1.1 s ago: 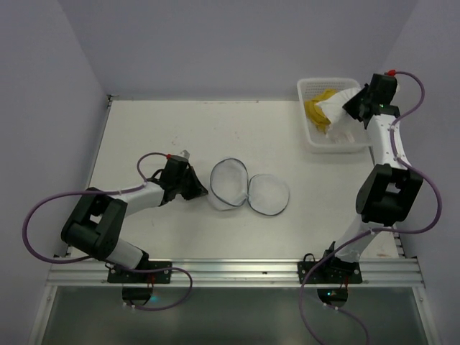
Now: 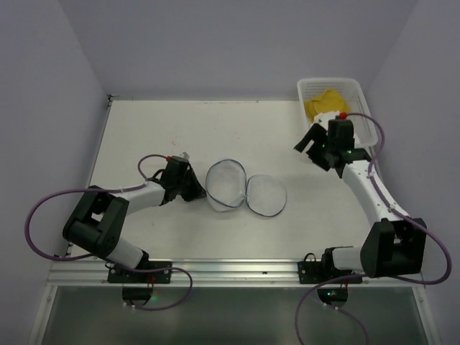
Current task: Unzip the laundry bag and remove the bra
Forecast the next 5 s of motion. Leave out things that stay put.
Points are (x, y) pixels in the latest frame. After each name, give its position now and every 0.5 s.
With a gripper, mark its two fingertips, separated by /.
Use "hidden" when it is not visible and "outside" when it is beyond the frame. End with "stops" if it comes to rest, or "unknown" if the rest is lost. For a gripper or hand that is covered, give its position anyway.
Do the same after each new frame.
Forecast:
white mesh laundry bag: (244, 190) (244, 189) (243, 188) (243, 181) (242, 185) (239, 190) (234, 192) (232, 190) (233, 190) (232, 185) (230, 183)
robot's left gripper: (206, 193)/(206, 193) (205, 191)/(205, 191) (203, 191)/(203, 191) (220, 180)/(220, 180) (227, 188)/(227, 188) (222, 200)/(222, 200) (208, 199)/(208, 198) (197, 192)/(204, 189) (213, 189)/(214, 189) (216, 188)/(216, 188) (217, 187)/(217, 187)
robot's right gripper: (296, 147)/(313, 160) (275, 194)/(288, 203) (281, 197)/(282, 197) (276, 161)/(276, 161) (240, 172)/(240, 172) (225, 196)/(225, 196) (223, 191)/(223, 191) (225, 190)/(225, 190) (226, 190)/(226, 190) (240, 179)/(240, 178) (227, 179)/(227, 179)

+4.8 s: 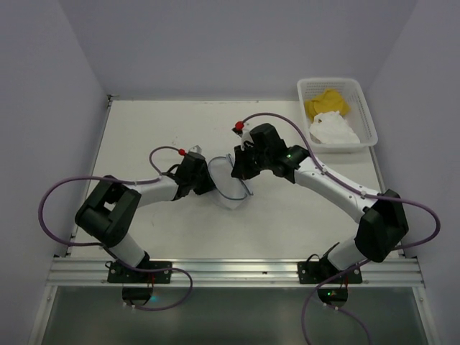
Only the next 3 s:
white mesh laundry bag: (231, 182) (231, 191) (230, 199) (227, 194) (225, 188) stops
robot's left gripper: (216, 186)/(216, 186) (217, 188)/(217, 188) (217, 190)/(217, 190) (192, 190)/(206, 183) (163, 182)/(184, 171) (129, 142)/(157, 132) (66, 117)/(101, 105)
robot's right gripper: (232, 175)/(233, 175) (218, 196)/(218, 196) (214, 211)/(214, 211) (209, 211)/(214, 208) (207, 189)/(221, 181) (297, 115)/(325, 117) (389, 130)/(430, 136)

